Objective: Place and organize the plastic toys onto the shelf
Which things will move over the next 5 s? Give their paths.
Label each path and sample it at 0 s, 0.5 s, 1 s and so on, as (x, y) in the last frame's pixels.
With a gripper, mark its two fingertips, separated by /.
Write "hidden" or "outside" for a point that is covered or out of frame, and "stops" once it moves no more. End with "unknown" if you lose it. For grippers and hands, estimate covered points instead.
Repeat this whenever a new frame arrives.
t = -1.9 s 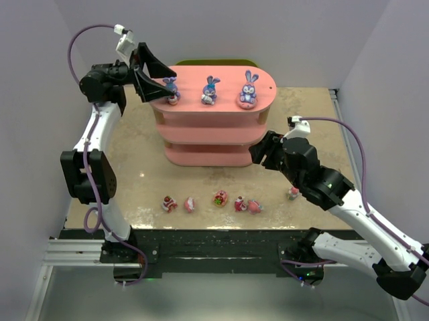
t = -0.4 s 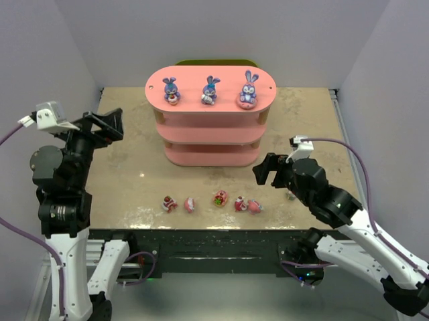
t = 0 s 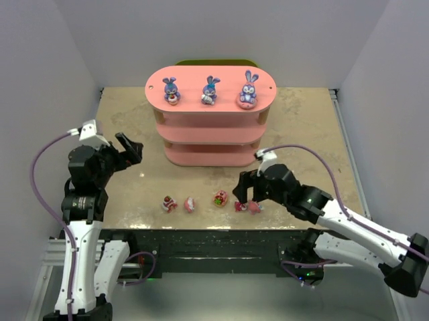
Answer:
robot's left gripper: (118, 151)/(141, 144) (123, 163)/(145, 157) (112, 169)/(134, 160) stops
robot's right gripper: (233, 191)/(253, 184) (182, 213)/(196, 196) (161, 208)/(171, 197) (164, 203)/(170, 197) (167, 195)/(173, 190) (198, 160)/(206, 160) (232, 162)/(239, 163) (240, 156)/(247, 157) (237, 154)/(245, 155) stops

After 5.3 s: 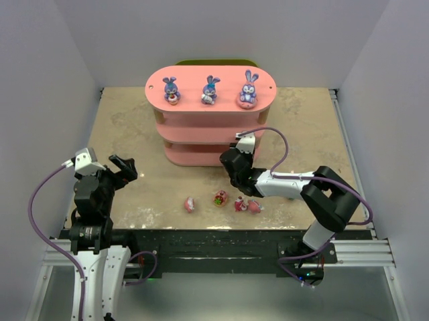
hot pink bear toy: (241, 204) (241, 204) (241, 204) (241, 204) (241, 204) (241, 204) (243, 217) (247, 234) stops
round pale pink toy: (255, 207) (255, 207) (255, 207) (255, 207) (255, 207) (255, 207) (257, 204) (261, 201) (261, 201) hidden hidden
robot's left gripper: (110, 169)/(132, 159) (110, 169)/(132, 159) (110, 169)/(132, 159) (115, 166)/(137, 159) (136, 165)/(156, 162) (142, 165)/(161, 163) stops
robot's right gripper: (236, 152)/(245, 153) (234, 152)/(248, 153) (237, 151)/(255, 154) (248, 166)/(267, 168) (238, 198)/(250, 195) (235, 203)/(244, 198) (235, 195)/(237, 194) (237, 192)/(240, 191) (227, 204)/(240, 199) (213, 206)/(226, 198) (212, 200)/(222, 195)

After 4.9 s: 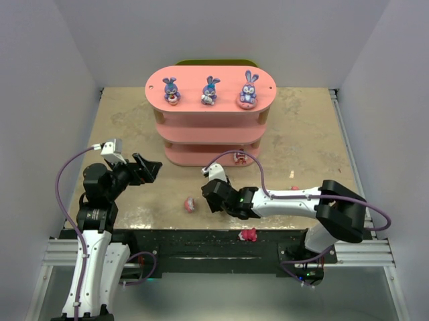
robot's right gripper: (211, 200)/(222, 195) (216, 198)/(221, 195) (211, 185)/(217, 181) (205, 171)/(211, 168) (202, 161)/(207, 158) (201, 162)/(206, 158) (202, 158)/(207, 154) (204, 158)/(209, 154) stops

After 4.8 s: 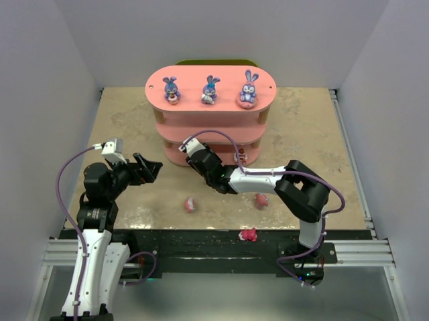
hot pink bear toy: (248, 235) (248, 235) (248, 235) (248, 235) (248, 235) (248, 235) (248, 235) (248, 235) (246, 235) (241, 235) (238, 232)
robot's right gripper: (202, 160)/(210, 153) (205, 155)/(216, 149) (212, 157)/(219, 156) (214, 164)/(220, 163) (213, 161)/(219, 160) (217, 164)/(225, 163) (239, 202)/(254, 202) (243, 218)/(260, 219) (243, 230)/(255, 232) (244, 227)/(244, 228) (242, 225)/(243, 225)

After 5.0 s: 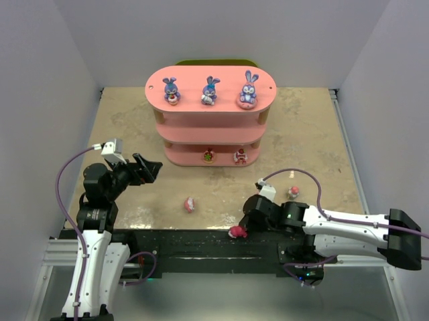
hot pink bear toy: (238, 232) (229, 204) (210, 192) (207, 191) (209, 193) (209, 195) (211, 197) (213, 197) (214, 198) (214, 196) (213, 191)
robot's left gripper: (142, 164)/(161, 163) (154, 165)/(170, 169) (175, 164)/(185, 178) (191, 170)/(197, 187) (201, 177)/(204, 197) (208, 183)/(209, 205) (210, 187)/(213, 204) (213, 190)/(215, 206) (213, 189)/(215, 207) (215, 192)/(217, 202) (212, 186)/(216, 195)
robot's right gripper: (242, 224)/(242, 224) (235, 198)/(236, 198) (216, 184)/(216, 184) (213, 183)/(213, 183) (213, 186)/(213, 186) (213, 187)/(213, 188) (215, 190)/(215, 190) (217, 190)/(217, 191) (217, 191)/(217, 191) (218, 191)/(218, 192) (218, 187)/(218, 196)

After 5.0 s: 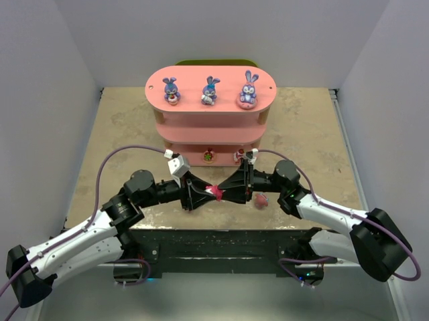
hot pink bear toy: (214, 192) (189, 180) hidden hidden hidden hidden hidden hidden hidden hidden hidden
robot's left gripper: (212, 187)/(216, 196) (185, 175)/(194, 176) (167, 164)/(176, 160) (172, 157)/(181, 154) (174, 156)/(183, 152) (175, 158)/(183, 155) (173, 157)/(182, 153) (172, 153)/(181, 150) (173, 152)/(181, 148) (171, 153)/(182, 148) (171, 152)/(184, 146)
robot's right gripper: (218, 187)/(218, 196) (225, 180)/(231, 187) (239, 175)/(247, 180) (245, 171)/(255, 174) (246, 172)/(257, 175) stops

